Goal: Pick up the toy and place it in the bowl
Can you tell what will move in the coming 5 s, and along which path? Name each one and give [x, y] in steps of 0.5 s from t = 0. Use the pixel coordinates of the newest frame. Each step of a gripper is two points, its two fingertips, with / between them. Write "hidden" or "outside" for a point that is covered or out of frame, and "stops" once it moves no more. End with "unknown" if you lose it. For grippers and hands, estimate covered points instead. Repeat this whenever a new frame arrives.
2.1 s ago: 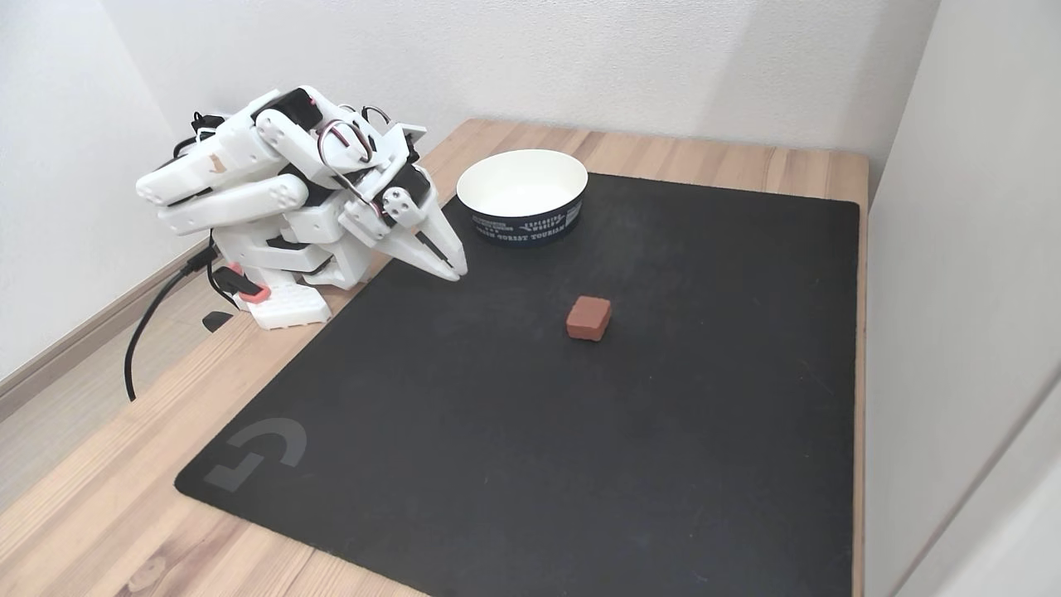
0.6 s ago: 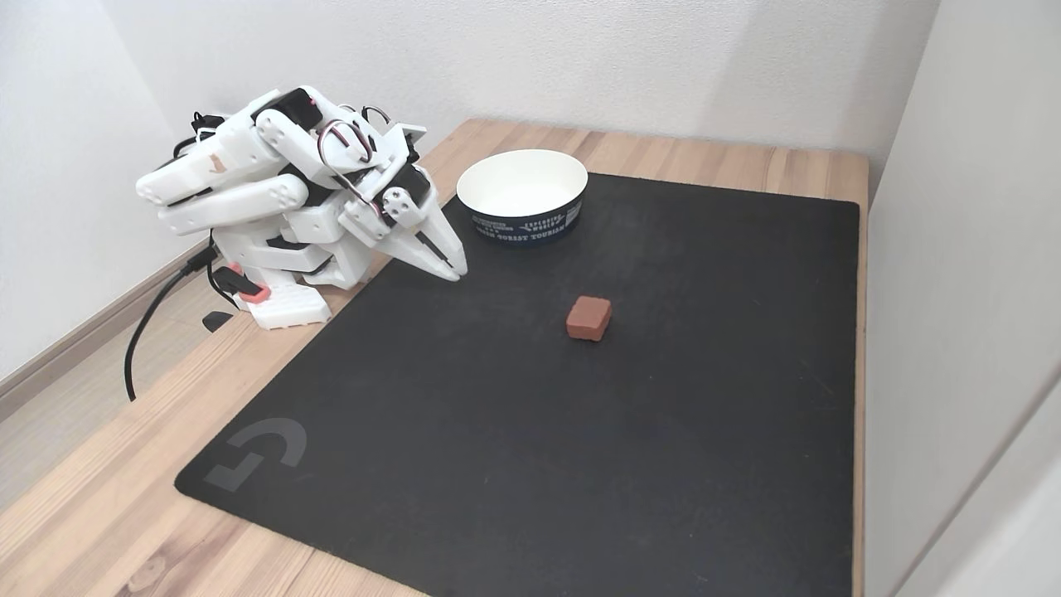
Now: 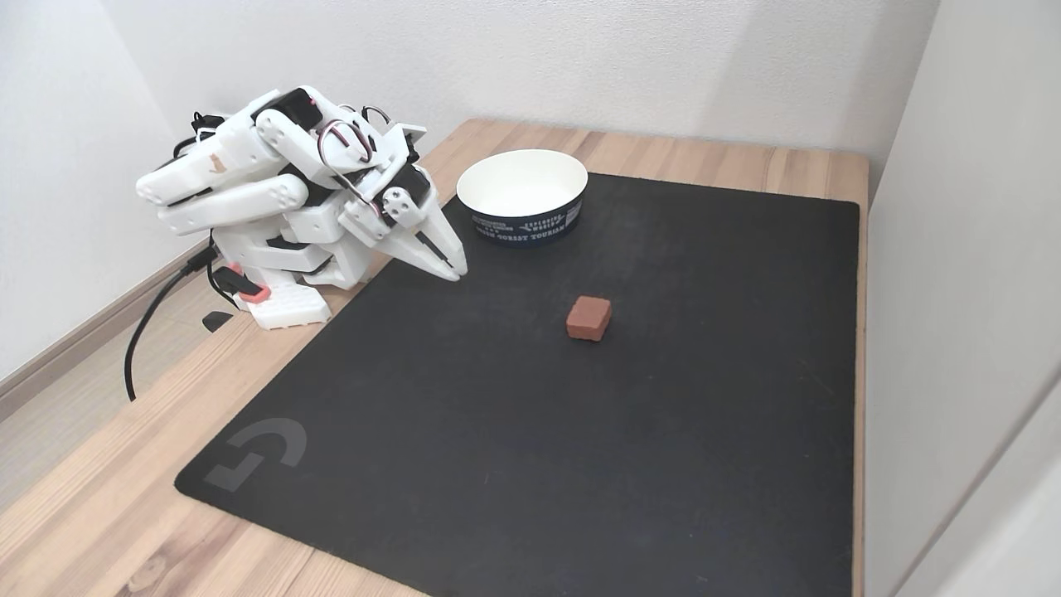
gripper: [462, 277]/[462, 277] [462, 277]/[462, 277] [462, 278]/[462, 278] [464, 277]/[464, 277] [491, 241]/[491, 241] [540, 255]/[540, 255] [578, 290]/[578, 290] [579, 300]/[579, 300] [580, 301]/[636, 311] [556, 299]/[611, 314] [547, 314]/[601, 333]

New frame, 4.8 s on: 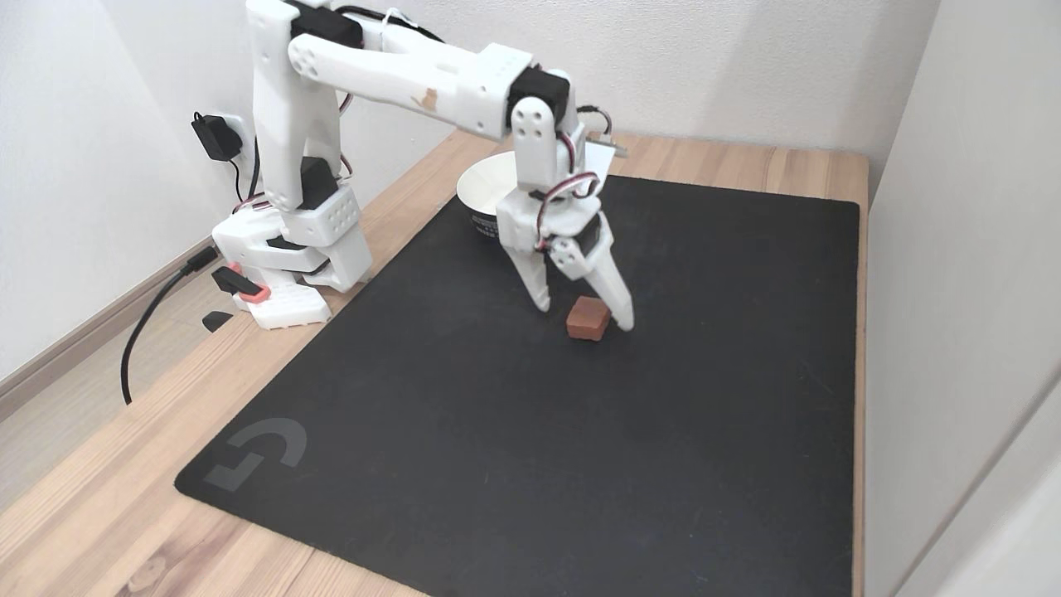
small reddish-brown block: [589, 318] [589, 318] [589, 318] [583, 264] [577, 209] [546, 177] [539, 172] [548, 185] [555, 196] stops
gripper: [549, 312]/[603, 330] [551, 327]/[603, 348] [565, 332]/[595, 340] [570, 331]/[583, 334] [566, 217]/[579, 212] [538, 172]/[546, 164] [524, 189]/[532, 181] [546, 167]/[577, 132] [585, 218]/[611, 198] [490, 276]/[490, 276] [481, 289]/[481, 288]

